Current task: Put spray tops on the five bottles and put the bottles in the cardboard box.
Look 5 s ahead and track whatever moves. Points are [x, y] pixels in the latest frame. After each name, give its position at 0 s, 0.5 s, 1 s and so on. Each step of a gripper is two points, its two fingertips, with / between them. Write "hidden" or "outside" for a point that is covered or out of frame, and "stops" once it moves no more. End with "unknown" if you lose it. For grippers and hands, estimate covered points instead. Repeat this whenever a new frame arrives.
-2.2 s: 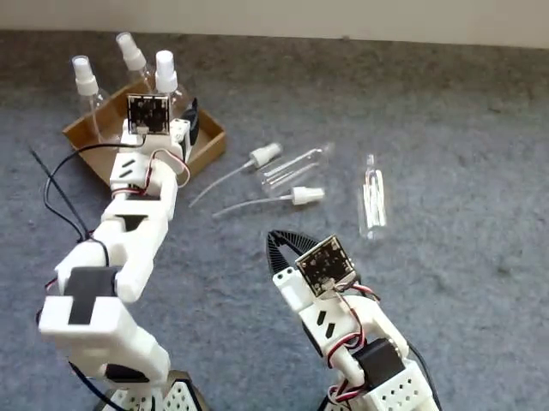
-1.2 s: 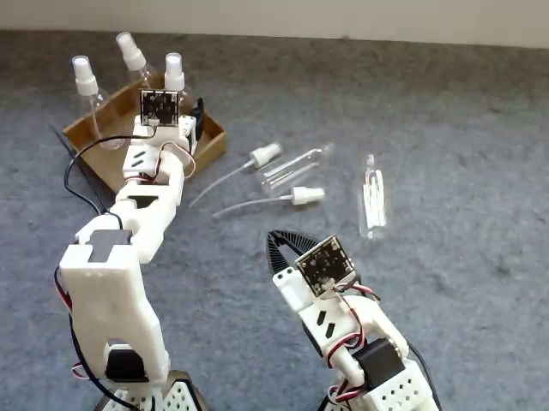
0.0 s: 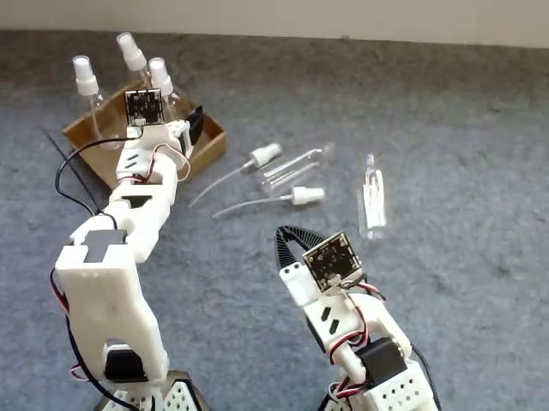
clear plastic bottle: [294, 168] [294, 168] [294, 168] [294, 168] [294, 168] [294, 168] [294, 168] [289, 159] [286, 143] [280, 124] [266, 108]
white spray top with tube: [288, 199] [288, 199] [288, 199] [288, 199] [288, 199] [288, 199] [288, 199] [291, 214] stops
left gripper: [160, 100]/[202, 105] [155, 96]/[218, 111] [150, 108]/[217, 125] [164, 135]/[228, 157] [202, 155]/[261, 184] [238, 168]/[291, 203] [273, 154]/[309, 185] [287, 150]/[311, 172] [280, 135]/[303, 157] [271, 115]/[295, 139] [253, 100]/[281, 124]
right gripper: [277, 229]/[282, 227] [283, 226]/[288, 224] [305, 215]/[310, 213] [332, 202]/[337, 200] [349, 197]/[354, 196] [362, 193]/[367, 192] stops

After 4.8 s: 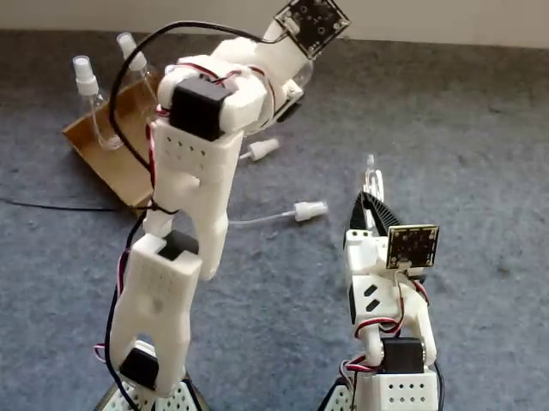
clear plastic bottle: [271, 104] [257, 113] [225, 203] [216, 246] [208, 259] [200, 266] [195, 277] [197, 290] [200, 275] [203, 254] [206, 233]
left gripper: [260, 94]/[288, 117] [242, 108]/[269, 134] [214, 197]/[240, 221] [209, 241]/[233, 265] [201, 256]/[225, 279] [192, 262]/[216, 286] [190, 269]/[215, 293] [189, 274]/[216, 305] [190, 263]/[216, 292] [191, 247]/[217, 272] [192, 231]/[217, 253]

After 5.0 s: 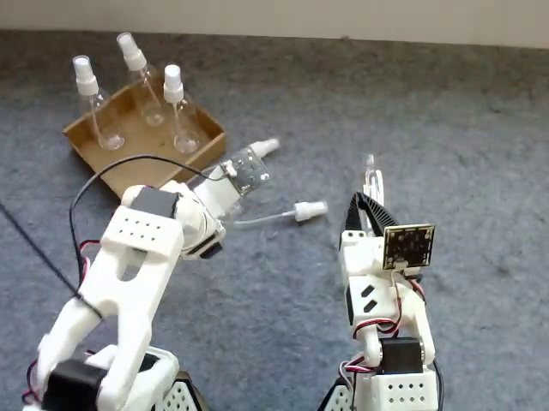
clear plastic bottle: [206, 233] [217, 228] [220, 221] [199, 201] [197, 205] [198, 209] [198, 212] [198, 213] [198, 214] [205, 220] [218, 230]
white spray top with tube: [291, 214] [291, 214] [291, 214] [291, 214] [291, 214] [291, 214] [298, 215] [314, 218] [331, 221] [330, 182] [318, 161]
left gripper: [192, 231]/[217, 253] [212, 216]/[241, 237] [218, 208]/[250, 227] [192, 197]/[230, 207] [190, 202]/[230, 212] [191, 205]/[230, 216] [191, 208]/[230, 219] [191, 209]/[230, 220] [191, 210]/[230, 222] [196, 211]/[238, 225] [208, 215]/[252, 231]
right gripper: [354, 193]/[359, 192] [357, 201]/[363, 200] [365, 205]/[370, 204] [363, 196]/[370, 193] [353, 204]/[377, 202] [324, 204]/[353, 195] [310, 202]/[339, 191] [318, 199]/[341, 192] [326, 195]/[342, 193] [324, 157]/[343, 154] [311, 126]/[333, 120]

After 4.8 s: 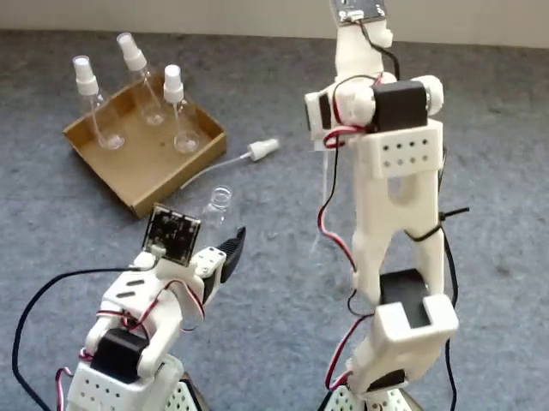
clear plastic bottle: [210, 225] [229, 236] [251, 251] [283, 276] [288, 281] [293, 284] [293, 283] [293, 283] [290, 280] [286, 276] [286, 273]
white spray top with tube: [326, 163] [305, 158] [323, 171] [360, 224] [364, 202] [364, 185] [360, 185] [340, 191] [335, 198] [335, 204] [319, 211]
left gripper: [201, 212]/[244, 227] [219, 220]/[263, 237] [242, 234]/[283, 255] [274, 261]/[313, 289] [278, 266]/[315, 296] [282, 269]/[317, 300] [283, 268]/[318, 299] [283, 268]/[318, 299] [279, 265]/[316, 294] [274, 260]/[312, 289] [275, 256]/[314, 284]
right gripper: [323, 137]/[342, 133] [293, 110]/[320, 100] [310, 130]/[342, 116] [360, 198]/[393, 179] [362, 173]/[393, 159] [360, 155]/[389, 145] [355, 155]/[383, 146] [332, 165]/[360, 152] [326, 172]/[354, 158] [326, 177]/[353, 163] [309, 190]/[335, 178]

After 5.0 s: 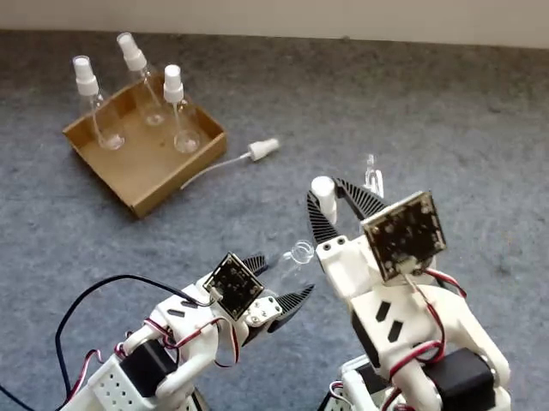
clear plastic bottle: [286, 273] [280, 264] [273, 251] [272, 243] [255, 230] [237, 213] [218, 196] [216, 190] [238, 201] [237, 201] [243, 215]
white spray top with tube: [319, 211] [298, 228] [292, 221] [282, 207] [264, 193] [236, 177] [208, 161] [203, 155] [232, 163] [227, 160] [223, 189]
left gripper: [275, 256]/[314, 284] [273, 247]/[309, 278] [265, 232]/[303, 261] [257, 226]/[300, 247] [239, 214]/[284, 229] [217, 195]/[266, 205] [195, 177]/[249, 181] [191, 171]/[247, 174] [214, 182]/[269, 191] [219, 190]/[272, 194] [222, 200]/[273, 204]
right gripper: [309, 190]/[335, 178] [287, 215]/[308, 200] [288, 213]/[316, 198] [312, 210]/[358, 190] [314, 213]/[356, 195] [288, 233]/[316, 221] [262, 253]/[276, 246] [245, 264]/[250, 260] [243, 261]/[248, 257] [238, 246]/[243, 239] [242, 242]/[247, 236]

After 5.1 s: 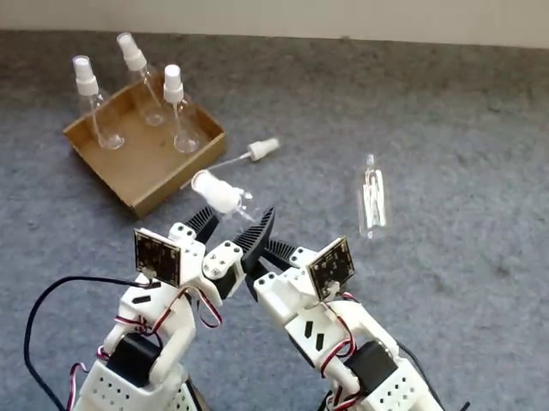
clear plastic bottle: [244, 218] [247, 220] hidden [343, 108] [346, 106] stops
white spray top with tube: [221, 196] [210, 214] [318, 141] [323, 127] [312, 127] stops
left gripper: [222, 202]/[274, 206] [220, 212]/[270, 213] [212, 209]/[244, 213] [208, 206]/[234, 209] [209, 202]/[233, 204] stops
right gripper: [243, 241]/[248, 235] [243, 241]/[248, 235] [246, 233]/[251, 230] [246, 232]/[252, 230] [268, 221]/[274, 219] [316, 206]/[321, 204] [345, 189]/[351, 186] [360, 168]/[368, 164] [376, 150]/[387, 148] [383, 133]/[399, 132] [375, 116]/[398, 110]

